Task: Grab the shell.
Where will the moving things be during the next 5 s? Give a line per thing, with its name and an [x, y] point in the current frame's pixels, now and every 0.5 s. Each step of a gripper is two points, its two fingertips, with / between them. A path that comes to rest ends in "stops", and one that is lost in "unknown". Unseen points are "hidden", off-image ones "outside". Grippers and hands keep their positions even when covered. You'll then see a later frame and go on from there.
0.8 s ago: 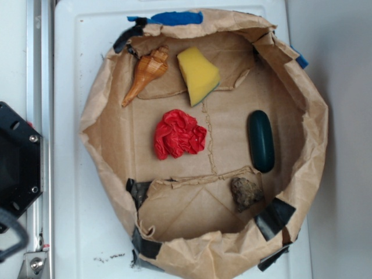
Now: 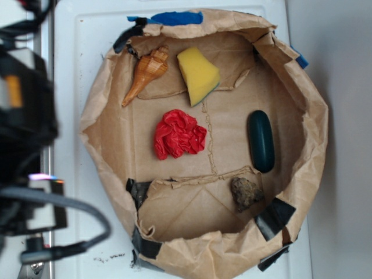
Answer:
red crumpled paper: [178, 135] [178, 135] [178, 135] [178, 135] [178, 135] [178, 135] [178, 135] [177, 135] [176, 135] [172, 135] [165, 136]
robot's right gripper: [41, 122]/[41, 217] [131, 119]/[141, 194] [181, 104]/[199, 166] [199, 100]/[224, 154] [199, 99]/[224, 154] [178, 83]/[210, 130] [176, 87]/[207, 134] [175, 82]/[205, 129] [162, 78]/[196, 121] [152, 71]/[188, 112] [139, 64]/[173, 104]

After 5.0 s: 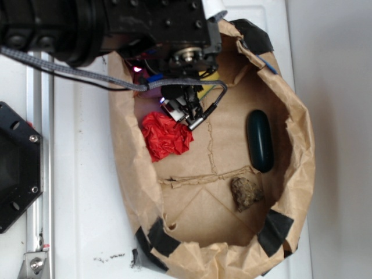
orange spiral shell: [148, 72] [148, 72] [148, 72] [149, 72] [155, 73] [162, 74] [164, 77] [176, 80] [182, 81] [176, 83] [174, 98]
yellow sponge: [198, 74] [198, 74] [198, 73] [199, 70] [202, 69] [205, 69] [205, 71] [215, 75] [221, 78] [217, 77] [213, 75]
red crumpled paper: [165, 136] [166, 135] [170, 136] [172, 136] [173, 135] [174, 135] [174, 135] [173, 131] [173, 128] [163, 130] [138, 117]
robot's right gripper: [139, 64]/[173, 104] [143, 58]/[177, 98] [140, 54]/[179, 88] [133, 49]/[176, 76] [142, 47]/[184, 72] [144, 47]/[184, 73] [150, 48]/[184, 81] [166, 46]/[189, 84] [169, 52]/[185, 80] [160, 55]/[177, 83] [165, 76]/[183, 105]

